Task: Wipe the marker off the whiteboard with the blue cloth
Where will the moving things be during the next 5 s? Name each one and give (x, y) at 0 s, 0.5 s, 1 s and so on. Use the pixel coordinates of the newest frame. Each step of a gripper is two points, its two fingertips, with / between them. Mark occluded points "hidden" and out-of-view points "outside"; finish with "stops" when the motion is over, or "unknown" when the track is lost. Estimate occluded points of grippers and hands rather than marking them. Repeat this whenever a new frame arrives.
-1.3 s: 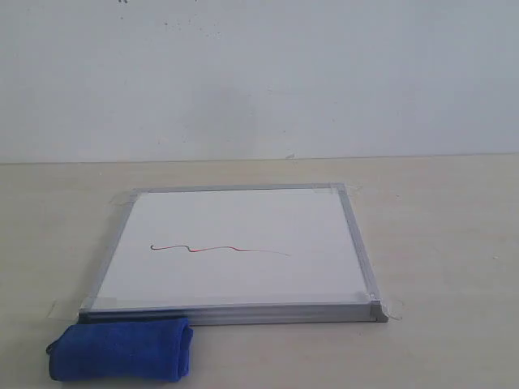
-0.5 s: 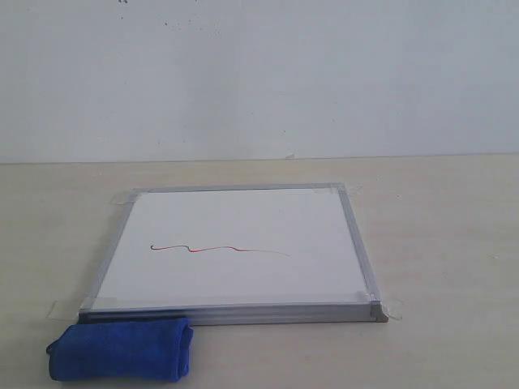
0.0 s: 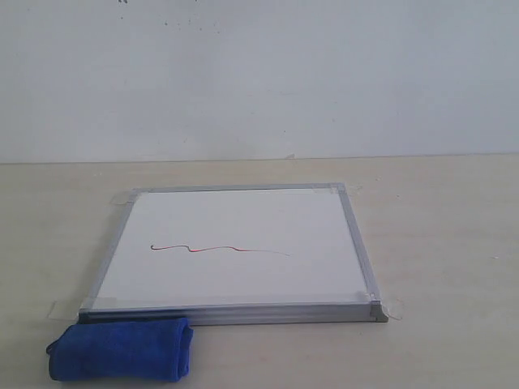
black robot gripper: outside outside outside outside (362, 348)/(337, 287) (193, 355)/(184, 311) (141, 365)/(139, 323) (128, 375)/(130, 330) (118, 383)/(123, 336) (122, 376)/(127, 340) (125, 361)/(130, 337)

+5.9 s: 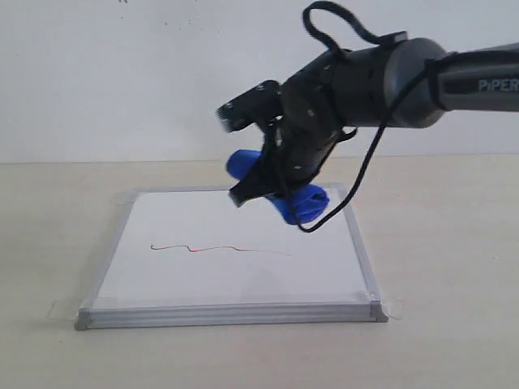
rolled blue cloth: (277, 186) (259, 219) (240, 252) (221, 260) (203, 261) (185, 263) (234, 233) (222, 236) (208, 237) (198, 233) (187, 229)
black robot gripper: (272, 197)/(289, 185) (254, 230)/(270, 217) (236, 263)/(251, 250) (217, 271)/(233, 257) (198, 272)/(214, 259) (179, 273)/(195, 260) (228, 245)/(244, 232) (217, 247)/(233, 235) (203, 248)/(219, 236) (191, 244)/(208, 232) (178, 241)/(196, 229)

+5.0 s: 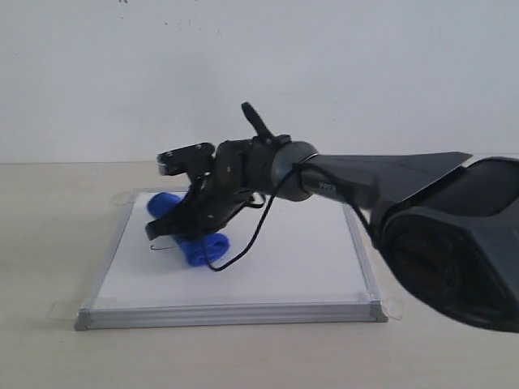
rolled blue cloth: (187, 229) (169, 231) (198, 219) (187, 231) (155, 241) (168, 230) (169, 228) (154, 232) (170, 223) (153, 233) (146, 237)
black robot gripper: (178, 241)/(196, 229) (161, 243)/(179, 231) (190, 232)/(208, 219) (182, 243)/(199, 231) (153, 255)/(169, 241) (166, 245)/(181, 231) (168, 242)/(183, 228) (154, 248)/(169, 233) (169, 239)/(184, 224) (153, 248)/(168, 233) (145, 251)/(160, 237)

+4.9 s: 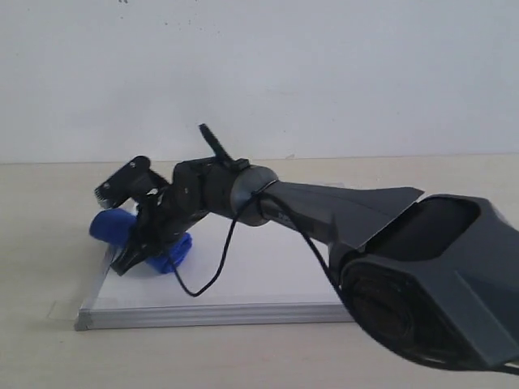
rolled blue cloth: (140, 241) (139, 241) (181, 231) (197, 233) (168, 255) (189, 248) (220, 233) (215, 228) (181, 235) (195, 244) (200, 207)
black robot gripper: (140, 255)/(155, 241) (139, 255)/(154, 241) (181, 245)/(195, 231) (195, 247)/(210, 233) (166, 267)/(180, 253) (186, 260)/(201, 246) (214, 245)/(231, 231) (208, 241)/(225, 227) (174, 247)/(192, 233) (182, 254)/(202, 242) (183, 217)/(204, 205)

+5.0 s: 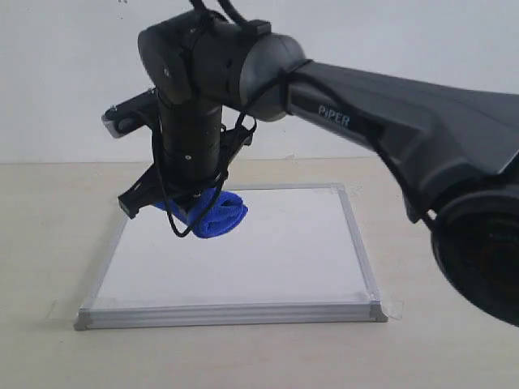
rolled blue cloth: (200, 207) (297, 207) (366, 213) (381, 230) (394, 243) (399, 244) (403, 244) (397, 243) (389, 242) stops
black robot gripper: (183, 217)/(204, 205) (284, 218)/(307, 206) (355, 226)/(380, 215) (368, 243)/(395, 234) (380, 258)/(408, 250) (385, 261)/(413, 250) (391, 263)/(417, 249) (386, 261)/(412, 248) (377, 258)/(406, 248) (369, 246)/(409, 237) (363, 221)/(411, 212)

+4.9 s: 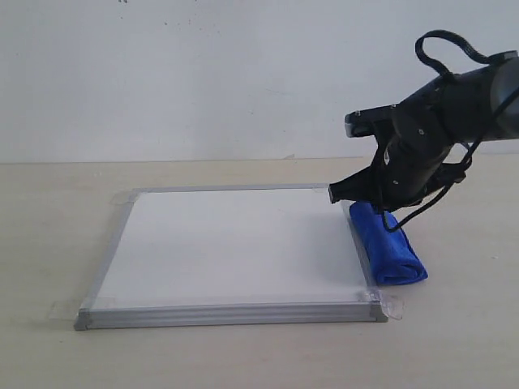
black robot gripper: (363, 219)/(412, 211) (362, 232)/(408, 221) (366, 240)/(413, 228) (399, 239)/(447, 230) (454, 226)/(499, 223) (477, 216)/(517, 218) outside outside outside outside outside

